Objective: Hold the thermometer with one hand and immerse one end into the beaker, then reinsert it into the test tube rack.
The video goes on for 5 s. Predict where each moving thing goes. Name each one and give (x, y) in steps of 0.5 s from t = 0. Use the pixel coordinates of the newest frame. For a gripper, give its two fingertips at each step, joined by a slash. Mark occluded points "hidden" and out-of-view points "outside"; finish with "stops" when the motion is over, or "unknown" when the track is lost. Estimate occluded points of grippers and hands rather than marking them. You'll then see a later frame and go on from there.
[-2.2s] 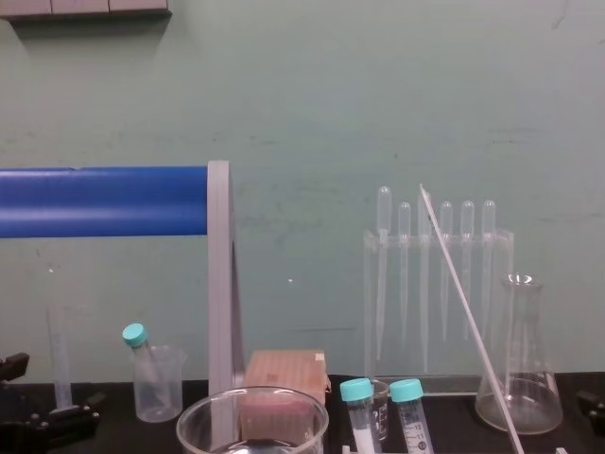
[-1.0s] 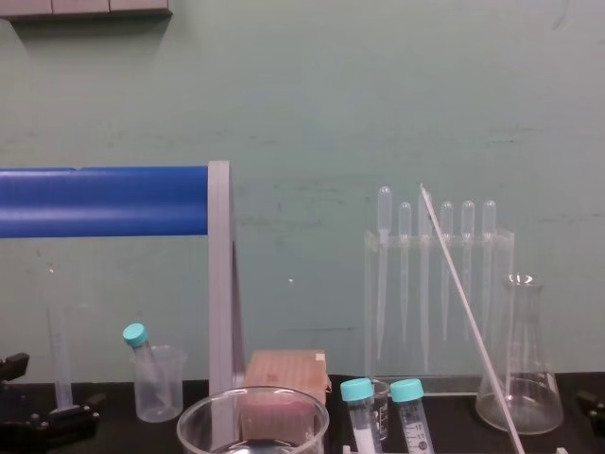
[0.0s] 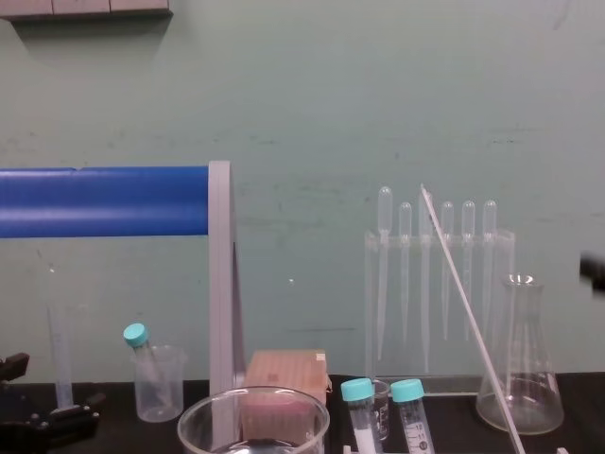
glass thermometer with red bulb: (483, 352) (483, 352) (483, 352) (483, 352) (483, 352) (483, 352) (483, 352) (484, 352) (488, 343) (493, 299) (460, 159)
right gripper: (583, 266)/(603, 253) (507, 153)/(566, 155) (427, 199)/(500, 200) (399, 247)/(472, 248) (399, 254)/(469, 255) (403, 255)/(465, 255) (412, 255)/(458, 255) (428, 255)/(446, 255) (435, 245)/(443, 245) (443, 191)/(451, 192) (436, 24)/(444, 27)

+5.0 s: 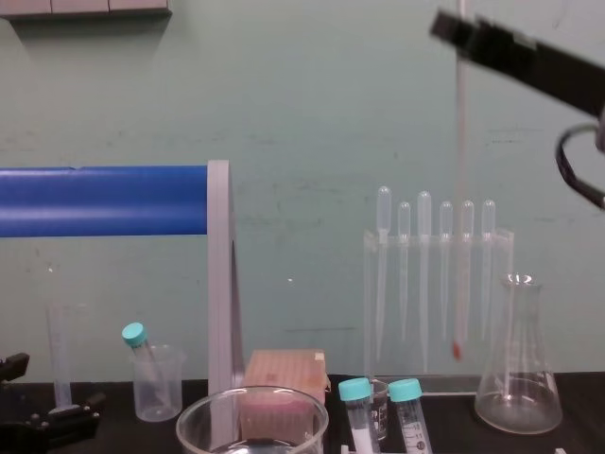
glass thermometer with red bulb: (460, 159) (370, 156) (280, 154) (247, 219) (240, 273) (240, 287) stops
right gripper: (436, 24)/(444, 27) (342, 13)/(350, 15) (248, 2)/(256, 2) (210, 73)/(218, 76) (199, 155)/(208, 156) (200, 170)/(208, 170) stops

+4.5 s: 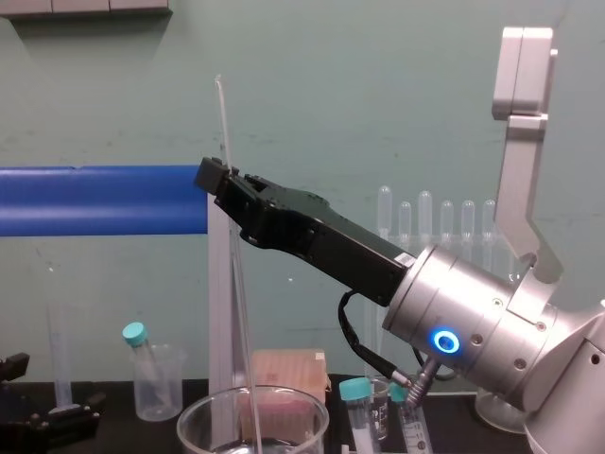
glass thermometer with red bulb: (241, 288) (241, 288) (241, 288) (241, 288) (241, 288) (241, 288) (241, 288) (241, 288) (237, 281) (311, 242) (439, 187)
right gripper: (201, 171)/(210, 171) (201, 171)/(210, 171) (201, 171)/(210, 171) (201, 171)/(210, 171) (201, 171)/(210, 171) (201, 171)/(210, 171) (201, 171)/(210, 171) (201, 171)/(210, 171) (199, 160)/(207, 161) (276, 118)/(284, 119) (408, 59)/(416, 59)

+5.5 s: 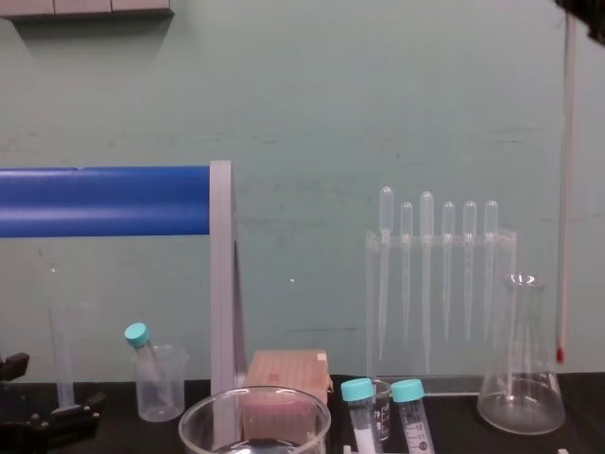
glass thermometer with red bulb: (567, 131) (555, 182) (542, 232) (522, 293) (514, 330) (515, 345) (499, 347) (475, 351) stops
right gripper: (540, 0)/(548, 0) (524, 53)/(533, 54) (509, 107)/(518, 107) (484, 171)/(493, 171) (470, 209)/(478, 209) (466, 225)/(474, 225) (458, 225)/(476, 224) (444, 225)/(485, 223) (443, 225)/(496, 222) (573, 242)/(584, 237) outside

